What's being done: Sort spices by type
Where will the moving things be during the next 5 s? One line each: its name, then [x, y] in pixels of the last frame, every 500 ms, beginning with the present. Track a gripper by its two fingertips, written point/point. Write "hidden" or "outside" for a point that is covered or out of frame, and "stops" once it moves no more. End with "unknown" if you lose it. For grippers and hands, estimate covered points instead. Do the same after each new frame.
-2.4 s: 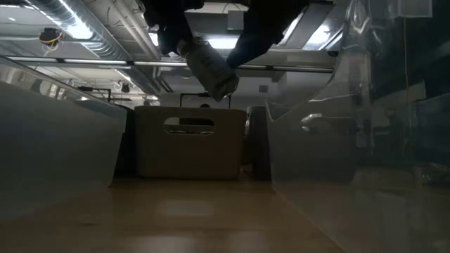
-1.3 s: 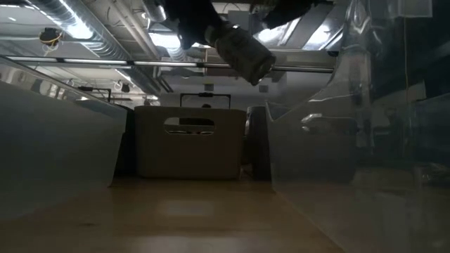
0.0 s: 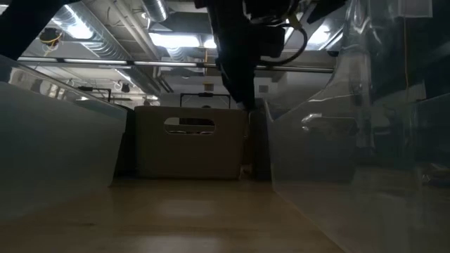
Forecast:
spice jar with white lid: [255, 127] [256, 130] [256, 134] [257, 137] [257, 138] [256, 137] [256, 132] [255, 128] stops
robot's left gripper: [248, 113]/[250, 110] [250, 116]/[253, 113] [252, 120]/[255, 117] [249, 120]/[252, 117] [247, 127]/[249, 125] [244, 129]/[245, 128] [236, 123]/[236, 121] [241, 107]/[242, 104] stops
robot's right gripper: [312, 17]/[309, 21] [313, 18]/[310, 21] [313, 18]/[310, 22] [318, 22]/[315, 26] [319, 23]/[317, 27] [319, 24]/[317, 27] [320, 24]/[317, 27] [314, 37]/[313, 41] [295, 90]/[296, 94] [287, 103]/[288, 109] [276, 124]/[280, 126]

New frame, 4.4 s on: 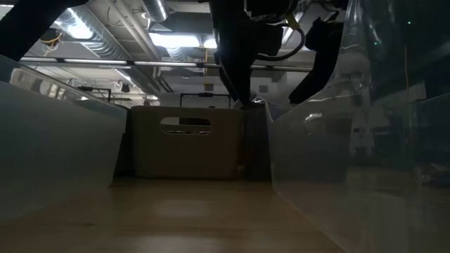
spice jar with white lid: [255, 127] [255, 128] [256, 124] [256, 126] [256, 134] [257, 138] stops
robot's left gripper: [242, 107]/[244, 103] [242, 107]/[244, 103] [249, 99]/[252, 94] [247, 109]/[251, 105] [254, 111]/[258, 107] [247, 97]/[250, 91] [228, 94]/[224, 90] [229, 113]/[225, 113] [225, 136]/[217, 137] [234, 135]/[227, 138] [237, 134]/[232, 138]
robot's right gripper: [289, 98]/[290, 105] [276, 121]/[280, 124] [273, 122]/[277, 124] [272, 121]/[277, 124] [274, 123]/[277, 125] [274, 123]/[278, 125] [279, 114]/[281, 119] [290, 85]/[290, 93] stops

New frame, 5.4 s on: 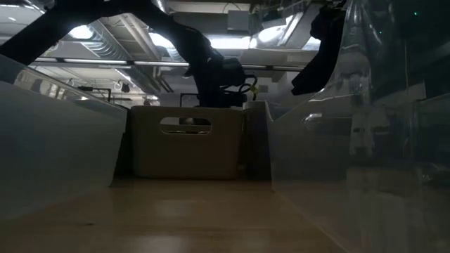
red-topped spice tin: hidden hidden hidden [224, 63] [187, 54] [145, 73] [132, 96] [126, 108] [120, 114] stops
robot's left gripper: [229, 144]/[224, 148] [227, 147]/[223, 149] [235, 110]/[235, 111] [226, 55]/[228, 48] [187, 57]/[188, 48] [144, 74]/[142, 63] [128, 109]/[125, 101] [126, 119]/[122, 113] [123, 125]/[118, 121] [121, 129]/[115, 126] [127, 120]/[122, 116]
robot's right gripper: [292, 83]/[292, 92] [292, 83]/[292, 92] [291, 78]/[292, 87] [289, 76]/[290, 84] [288, 74]/[289, 82] [259, 36]/[264, 47] [232, 42]/[240, 51] stops

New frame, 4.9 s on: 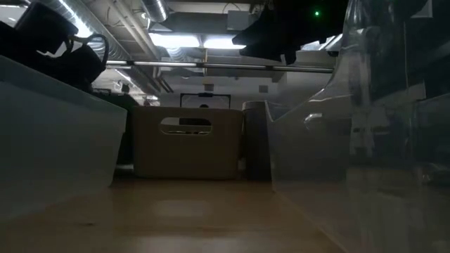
red-topped spice tin: [117, 115] [125, 101] [134, 86] [133, 83] [131, 80] [128, 84] [124, 91] [119, 101] [114, 115] [112, 118] [112, 119]
robot's left gripper: [124, 125]/[118, 122] [130, 112]/[125, 107] [133, 97]/[127, 90] [133, 91]/[126, 85] [132, 91]/[125, 83] [130, 95]/[123, 88] [131, 95]/[123, 88] [120, 120]/[112, 117] [119, 130]/[112, 128] stops
robot's right gripper: [232, 40]/[240, 50] [208, 47]/[216, 58] [168, 72]/[180, 76] [166, 81]/[168, 82] [154, 79]/[155, 79] [149, 64]/[149, 65] [147, 61]/[148, 62] [144, 72]/[144, 72] [144, 83]/[144, 83] stops

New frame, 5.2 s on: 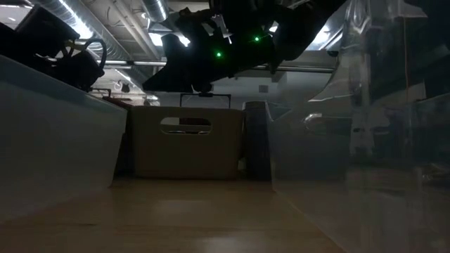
robot's left gripper: [119, 133]/[112, 132] [120, 131]/[114, 129] [120, 131]/[114, 129] [122, 130]/[115, 126] [130, 114]/[123, 109] [140, 79]/[128, 64] [115, 19]/outside [56, 9]/outside outside outside outside
robot's right gripper: [143, 82]/[144, 83] [144, 83]/[144, 83] [144, 83]/[144, 83] [144, 83]/[144, 83] [144, 84]/[144, 84] [151, 69]/[151, 70] [156, 53]/[156, 53] [147, 18]/[148, 19] [146, 2]/[147, 3] stops

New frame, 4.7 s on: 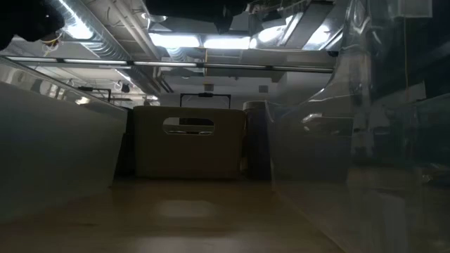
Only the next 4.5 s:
frosted plastic bin: [58, 139] [58, 139] [58, 139] [58, 139] [58, 139] [58, 139] [61, 139] [64, 140] [67, 140] [69, 140]
robot's left gripper: outside outside outside outside outside outside outside [57, 45]/[14, 15] [60, 99]/[16, 89] [67, 106]/[19, 95]
robot's right gripper: [146, 2]/[147, 4] [146, 3]/[147, 4] [146, 3]/[147, 4] [146, 3]/[147, 4] [146, 3]/[147, 4] [146, 3]/[147, 4] outside outside outside outside

